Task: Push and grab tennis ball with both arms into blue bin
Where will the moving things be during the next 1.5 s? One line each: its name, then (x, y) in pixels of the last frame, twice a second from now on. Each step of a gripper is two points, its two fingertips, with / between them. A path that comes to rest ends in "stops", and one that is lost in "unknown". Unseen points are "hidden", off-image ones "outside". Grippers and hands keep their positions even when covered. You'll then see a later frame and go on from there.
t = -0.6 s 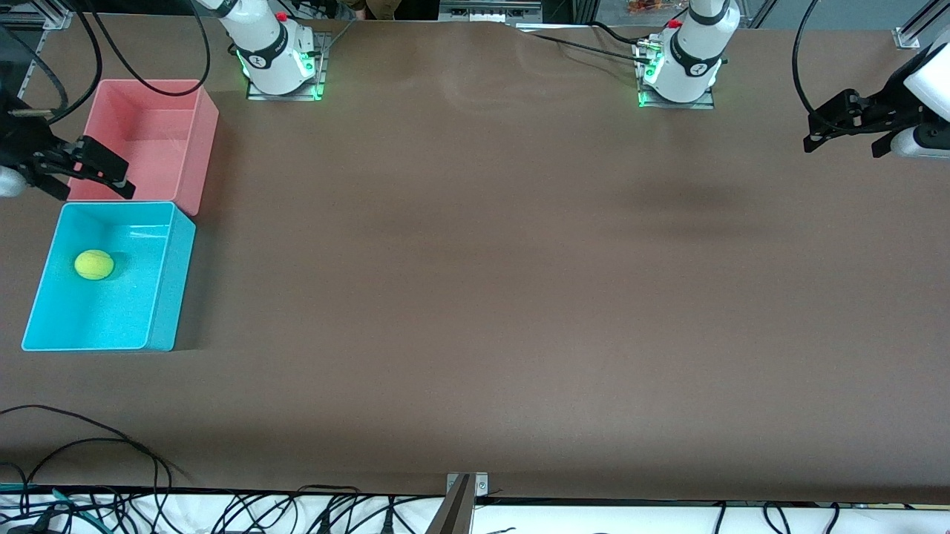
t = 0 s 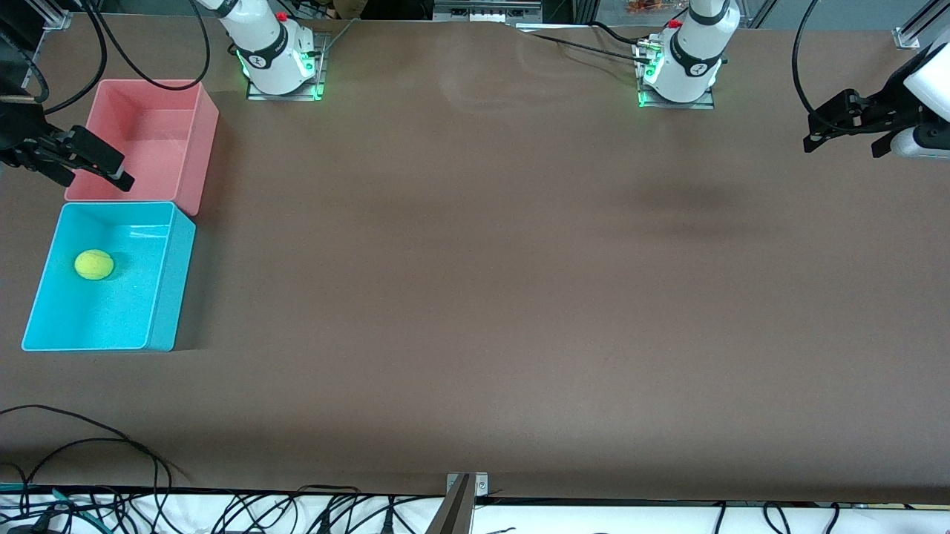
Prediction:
robot's right gripper: (73, 182)/(127, 186) (70, 179)/(126, 183) (53, 172)/(111, 177) (56, 175)/(114, 178)

